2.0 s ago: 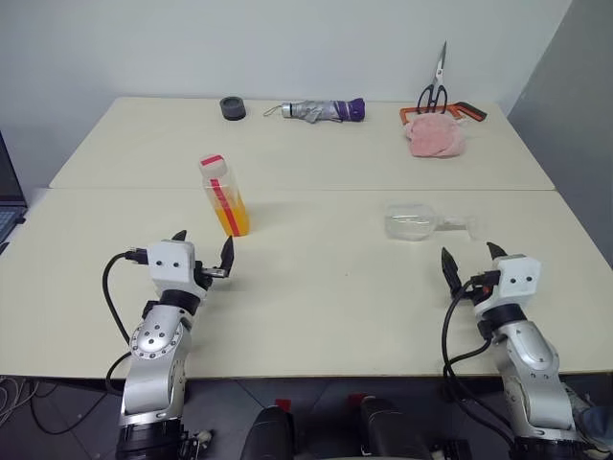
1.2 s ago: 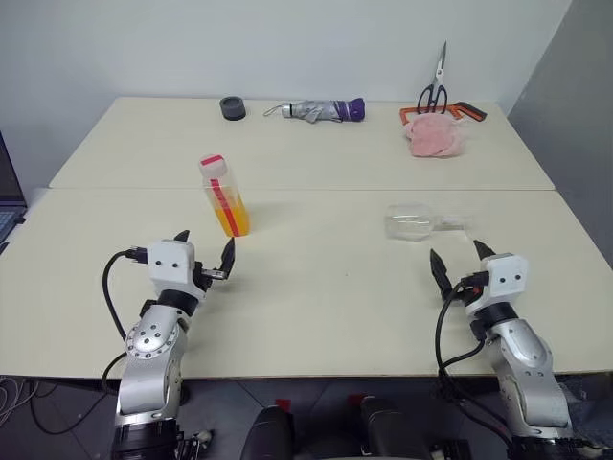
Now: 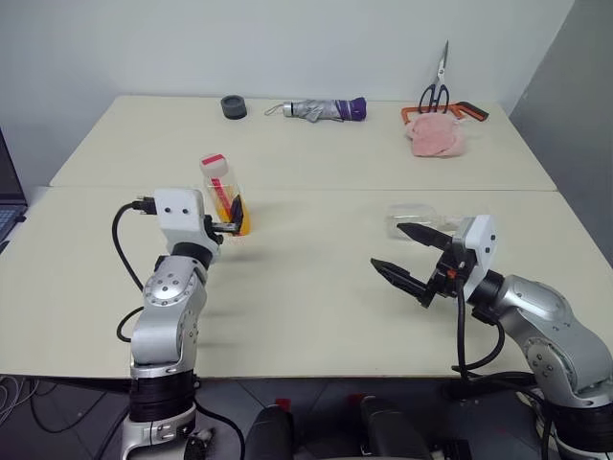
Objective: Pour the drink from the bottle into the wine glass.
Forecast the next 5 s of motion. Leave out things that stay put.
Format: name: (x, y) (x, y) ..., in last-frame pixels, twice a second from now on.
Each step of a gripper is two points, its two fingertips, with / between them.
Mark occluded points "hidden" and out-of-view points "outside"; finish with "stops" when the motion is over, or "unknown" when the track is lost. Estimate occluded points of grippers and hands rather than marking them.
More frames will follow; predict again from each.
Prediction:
clear bottle of orange drink: (226, 198) (226, 198) (226, 198) (226, 198) (229, 198) (232, 196) (244, 199) (256, 202) (305, 225) (355, 251) (366, 258)
bottle cap with red stripe: (213, 164) (213, 164) (216, 163) (216, 163) (218, 162) (221, 161) (235, 165) (249, 169) (303, 191) (360, 219) (373, 226)
left gripper: (193, 192)/(239, 195) (199, 182)/(247, 185) (200, 179)/(247, 182) (202, 175)/(249, 177) (209, 176)/(247, 178) (216, 176)/(244, 178) (227, 178)/(256, 182) (239, 180)/(267, 186) (299, 202)/(318, 215) (364, 226)/(369, 251) (377, 232)/(381, 258)
right gripper: (371, 259)/(397, 225) (366, 265)/(388, 227) (359, 264)/(379, 224) (358, 265)/(378, 226) (359, 265)/(379, 226) (360, 264)/(379, 226) (359, 265)/(379, 226) (358, 265)/(378, 226) (355, 254)/(378, 215) (348, 240)/(376, 200) (348, 228)/(368, 204)

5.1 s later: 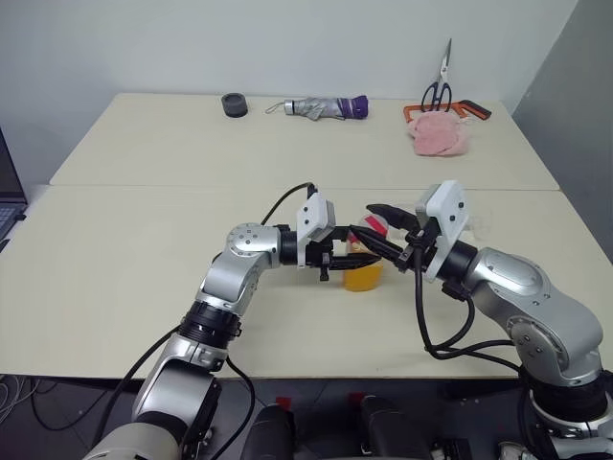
clear bottle of orange drink: (366, 258) (363, 262) (371, 260) (379, 256) (378, 256) (375, 257) (378, 255) (383, 253) (383, 254) (379, 256) (373, 253)
bottle cap with red stripe: (374, 226) (372, 233) (378, 231) (387, 225) (388, 224) (384, 228) (388, 225) (395, 223) (394, 224) (390, 226) (373, 230)
left gripper: (377, 232)/(381, 258) (375, 238)/(379, 264) (381, 236)/(385, 263) (388, 231)/(392, 257) (388, 231)/(392, 257) (386, 234)/(390, 260) (389, 230)/(394, 256) (394, 229)/(397, 255) (393, 230)/(397, 256) (391, 233)/(395, 260) (386, 228)/(390, 255)
right gripper: (349, 226)/(366, 206) (350, 242)/(355, 217) (371, 233)/(402, 194) (359, 223)/(397, 198) (364, 218)/(384, 202) (367, 237)/(378, 210) (383, 236)/(413, 204) (367, 211)/(410, 194) (367, 215)/(391, 202) (366, 232)/(381, 207) (379, 237)/(404, 201)

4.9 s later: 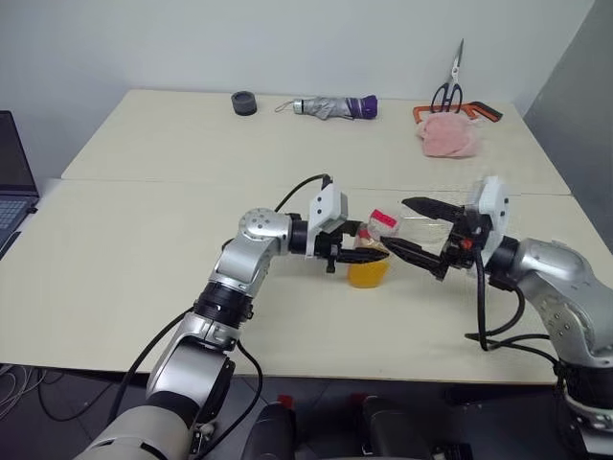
clear bottle of orange drink: (373, 253) (376, 252) (376, 250) (374, 245) (357, 224) (315, 202) (265, 197) (231, 190) (205, 186) stops
bottle cap with red stripe: (383, 221) (330, 264) (329, 269) stops
left gripper: (386, 228)/(390, 255) (388, 228)/(393, 255) (388, 227)/(393, 254) (385, 221)/(390, 248) (365, 200)/(372, 224) (316, 178)/(330, 196) (257, 173)/(278, 186) (218, 169)/(242, 177) (187, 167)/(216, 171) (182, 176)/(216, 181) (177, 185)/(216, 190)
right gripper: (379, 238)/(402, 201) (377, 232)/(412, 199) (390, 247)/(421, 213) (393, 271)/(420, 233) (386, 279)/(410, 240) (365, 292)/(386, 250) (332, 290)/(353, 247) (296, 267)/(320, 227) (275, 255)/(300, 216) (279, 259)/(304, 221) (284, 263)/(308, 225)

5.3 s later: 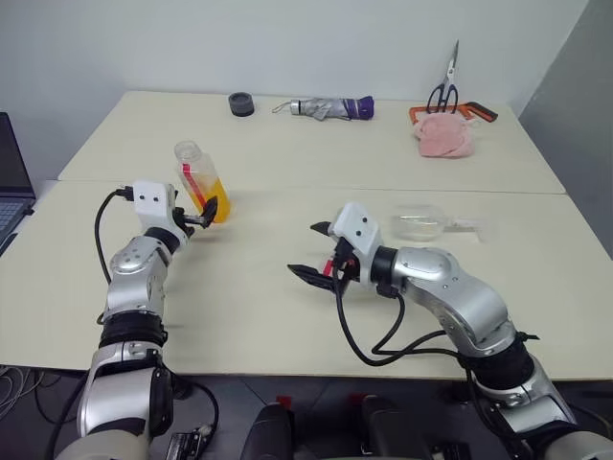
clear bottle of orange drink: (203, 183) (203, 183) (203, 183) (203, 183) (203, 183) (197, 185) (197, 185) (203, 184) (196, 186) stops
clear wine glass: (436, 223) (436, 223) (436, 223) (436, 223) (436, 223) (396, 202) (348, 189) (318, 195) (315, 196) (309, 195) (308, 196)
left gripper: (174, 190)/(216, 195) (217, 212)/(252, 231) (279, 235)/(301, 270) (307, 234)/(323, 274) (317, 239)/(329, 279) (296, 237)/(314, 272) (279, 231)/(303, 262) (267, 224)/(295, 254) (248, 219)/(278, 247) (232, 209)/(263, 235) (229, 202)/(261, 228)
right gripper: (286, 265)/(310, 227) (354, 274)/(380, 238) (430, 272)/(457, 239) (447, 245)/(466, 213) (450, 227)/(462, 199) (405, 213)/(414, 199) (352, 207)/(360, 202) (315, 214)/(323, 210) (309, 215)/(319, 211) (302, 214)/(313, 210) (298, 221)/(315, 213)

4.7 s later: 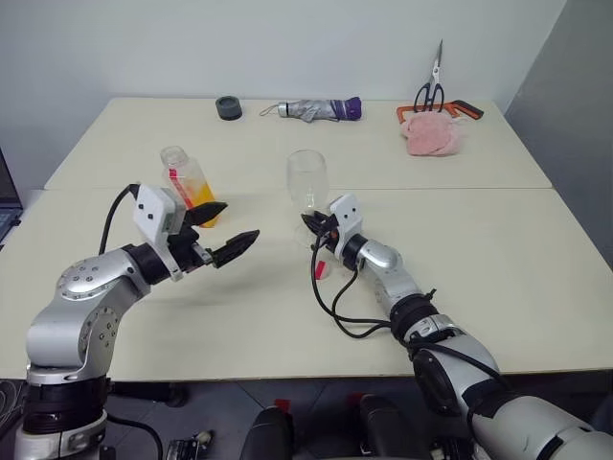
clear bottle of orange drink: (191, 187) (192, 187) (193, 186) (195, 186) (198, 185) (202, 183) (203, 183) (203, 183) (200, 183) (208, 181) (242, 168)
clear wine glass: (308, 195) (309, 196) (311, 196) (313, 196) (315, 196) (319, 196) stops
left gripper: (228, 205)/(260, 231) (230, 200)/(262, 227) (232, 195)/(264, 222) (236, 194)/(267, 221) (225, 214)/(259, 234) (178, 216)/(218, 227) (171, 200)/(212, 209) (174, 181)/(215, 190) (179, 168)/(214, 176) (191, 166)/(217, 174) (228, 156)/(254, 166)
right gripper: (301, 215)/(312, 211) (298, 225)/(316, 214) (296, 236)/(319, 219) (300, 243)/(324, 222) (336, 250)/(361, 226) (341, 269)/(364, 236) (334, 278)/(355, 238) (331, 280)/(351, 236) (328, 280)/(347, 234) (329, 269)/(351, 223) (343, 240)/(371, 201)

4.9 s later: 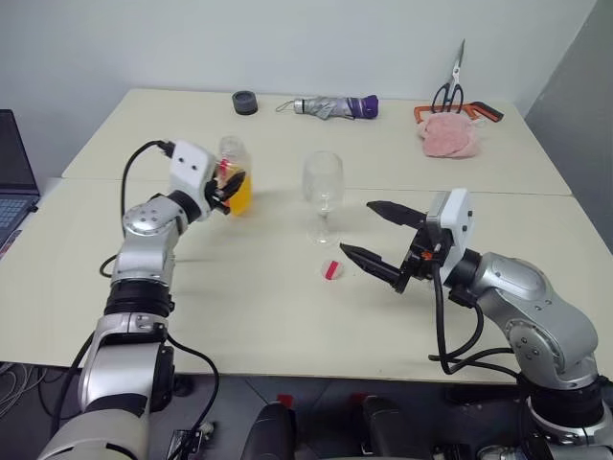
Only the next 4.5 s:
clear bottle of orange drink: (235, 176) (274, 134) (281, 131) (279, 125) (281, 122) (282, 120) (282, 118) (283, 116) stops
left gripper: (219, 164)/(245, 172) (264, 124)/(289, 139) (281, 116)/(297, 139) (285, 108)/(291, 137) (289, 106)/(291, 135) (292, 105)/(291, 134) (294, 105)/(290, 133) (297, 102)/(291, 132) stops
right gripper: (339, 244)/(366, 204) (358, 223)/(392, 187) (367, 218)/(403, 187) (363, 228)/(396, 193) (360, 231)/(391, 195) (358, 234)/(389, 197) (357, 236)/(387, 199) (356, 238)/(386, 201) (358, 235)/(390, 198) (360, 231)/(393, 196)

